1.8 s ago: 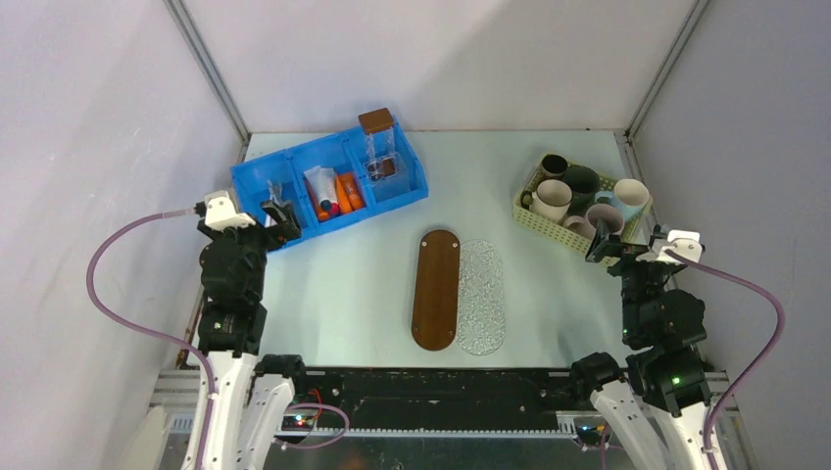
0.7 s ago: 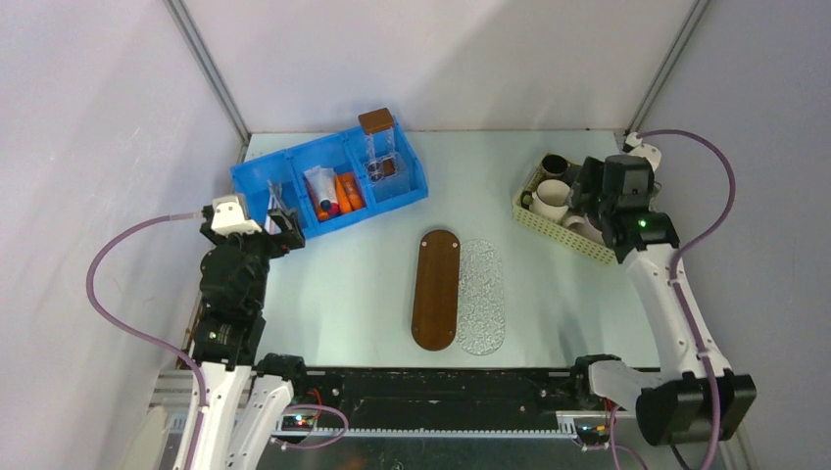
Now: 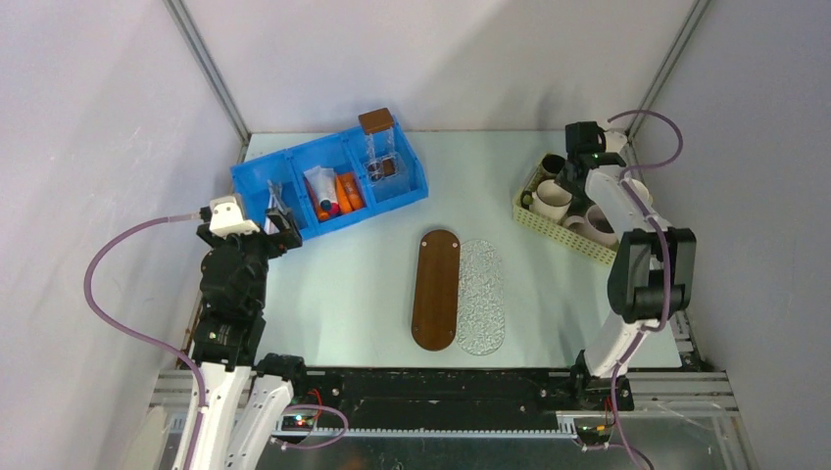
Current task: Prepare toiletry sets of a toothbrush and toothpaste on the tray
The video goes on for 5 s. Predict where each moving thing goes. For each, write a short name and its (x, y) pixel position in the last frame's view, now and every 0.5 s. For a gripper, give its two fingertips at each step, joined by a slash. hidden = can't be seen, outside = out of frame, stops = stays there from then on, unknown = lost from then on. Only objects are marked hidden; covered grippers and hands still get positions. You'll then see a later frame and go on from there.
cream mug with black handle: (549, 200) (549, 200) (552, 189) (551, 180) (528, 187) (503, 230) (489, 249) stops
robot's left gripper: (247, 219)/(289, 209) (247, 219)/(289, 208) (247, 219)/(289, 208) (247, 219)/(289, 208) (249, 218)/(291, 209) (250, 218)/(292, 209) (252, 218)/(294, 209) (252, 218)/(294, 209) (253, 218)/(295, 209) (260, 218)/(301, 211) (295, 218)/(333, 214)
robot's right gripper: (570, 185)/(586, 195) (566, 196)/(573, 198) (567, 195)/(569, 195) (580, 174)/(582, 174) (552, 184)/(554, 184) (527, 239)/(529, 239) (506, 240)/(508, 240) (504, 245)/(506, 245) (503, 243)/(505, 243) (499, 242)/(506, 243) (491, 233)/(522, 237)

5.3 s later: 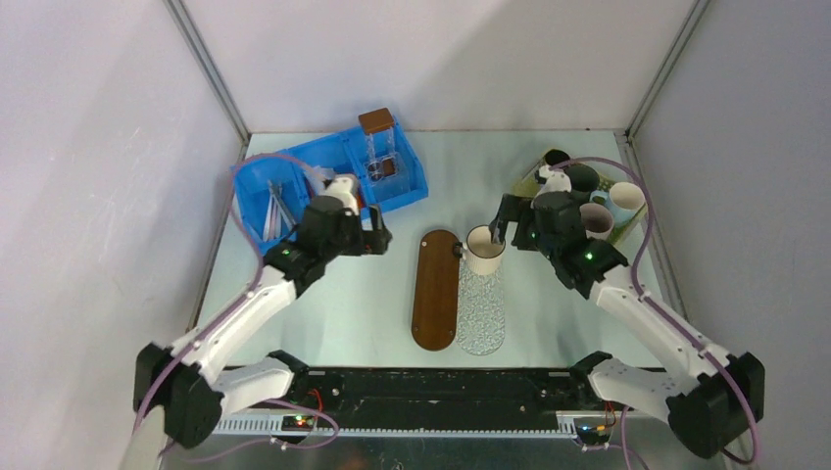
oval wooden tray: (436, 290) (436, 290) (436, 290) (435, 290) (428, 290) (414, 291) (406, 293) stops
robot's left gripper: (355, 234)/(389, 235) (414, 249)/(450, 256) (424, 274)/(459, 285) (424, 282)/(458, 292) (417, 282)/(450, 287) (401, 285)/(434, 290) (392, 285)/(427, 294) (385, 244)/(425, 250) (307, 205)/(350, 204) (289, 212)/(333, 209) (284, 210)/(328, 207)
robot's right gripper: (492, 225)/(529, 228) (501, 248)/(538, 251) (521, 248)/(559, 254) (533, 250)/(572, 258) (533, 251)/(571, 259) (532, 252)/(570, 259) (531, 253)/(569, 259) (547, 221)/(588, 230) (573, 200)/(611, 213) (599, 216)/(623, 226) (603, 220)/(610, 223)

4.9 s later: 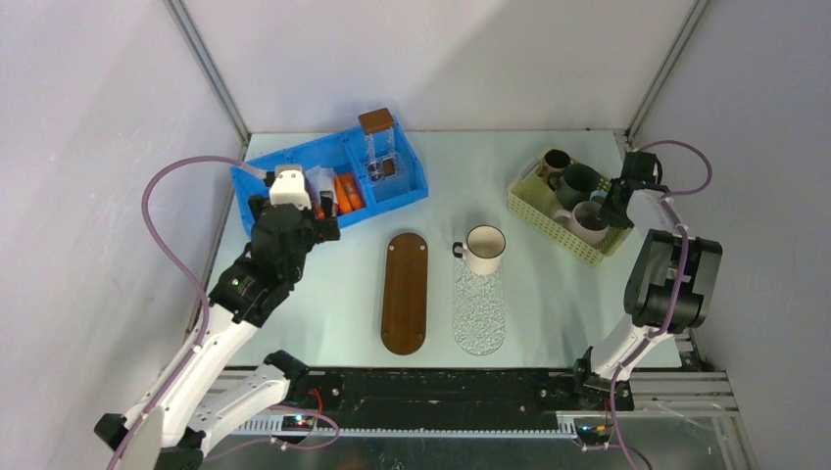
pink mug: (587, 222) (584, 218) (567, 202) (537, 222) (513, 266) (492, 284) (485, 286) stops
robot's left gripper: (285, 210)/(329, 208) (285, 212)/(329, 209) (286, 212)/(330, 209) (282, 214)/(325, 211) (272, 216)/(316, 210) stops
robot's right gripper: (604, 219)/(611, 222) (605, 221)/(606, 221) (597, 200)/(598, 200) (565, 218)/(566, 218) (540, 265)/(541, 265) (516, 277)/(517, 277) (507, 276)/(508, 276) (505, 279)/(506, 279) (503, 279)/(507, 279) (498, 277)/(507, 277) (497, 275)/(506, 275)

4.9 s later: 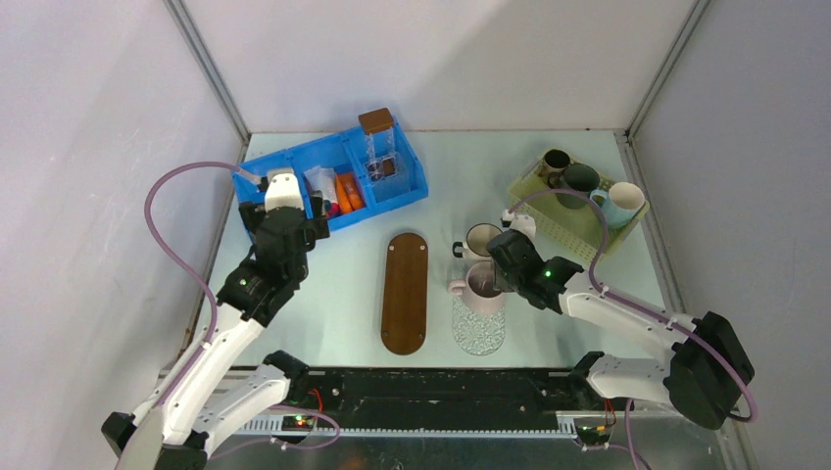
light blue mug: (621, 205) (621, 205) (621, 205) (621, 205) (619, 205) (618, 206) (618, 205) (619, 197) (602, 192) (558, 225) (529, 284)
robot's right gripper: (497, 275)/(506, 275) (498, 276)/(503, 276) (495, 275)/(506, 275) (554, 200)/(578, 206) (622, 183)/(643, 193) (631, 195)/(649, 201) (637, 202)/(641, 203) (643, 194)/(644, 195) (627, 181)/(627, 181) (583, 224)/(583, 224) (550, 288)/(550, 288)

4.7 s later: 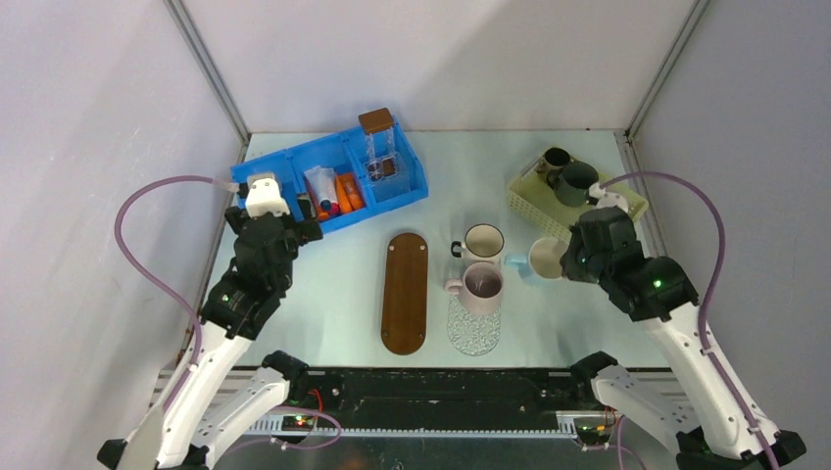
light blue mug: (543, 262) (516, 305) (488, 322) (480, 325) stops
robot's right gripper: (567, 259)/(567, 260) (536, 301)/(537, 301) (509, 322)/(510, 322) (501, 324)/(502, 324) (501, 322)/(504, 322) (494, 319)/(504, 321) (484, 298)/(516, 301) (541, 226)/(575, 243) (577, 179)/(597, 207) (586, 166)/(594, 191) (581, 185)/(586, 197)

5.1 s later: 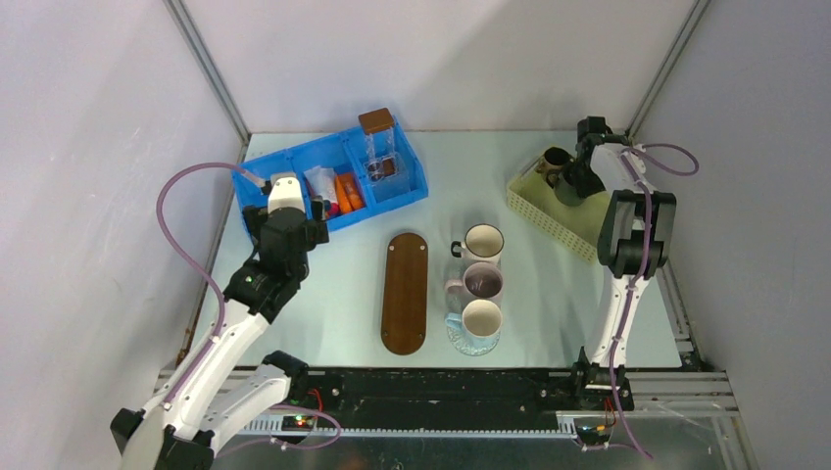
dark grey-green mug: (574, 184) (576, 179) (563, 156) (488, 163) (440, 217) (424, 242) (414, 254) stops
robot's left gripper: (268, 222)/(310, 215) (267, 222)/(309, 215) (274, 220)/(316, 215) (282, 218)/(325, 217) (286, 236)/(328, 237) (287, 250)/(328, 250) (283, 248)/(325, 248) (286, 249)/(327, 248) (311, 236)/(350, 237) (355, 232)/(390, 237) (380, 244)/(401, 249)
robot's right gripper: (582, 190)/(585, 196) (592, 197)/(593, 199) (594, 150)/(597, 151) (501, 146)/(503, 144) (434, 197)/(434, 195) (415, 226)/(414, 224) (402, 239)/(401, 237) (400, 244)/(394, 233) (411, 214)/(408, 187) (474, 181)/(508, 154) (525, 194)/(570, 187)

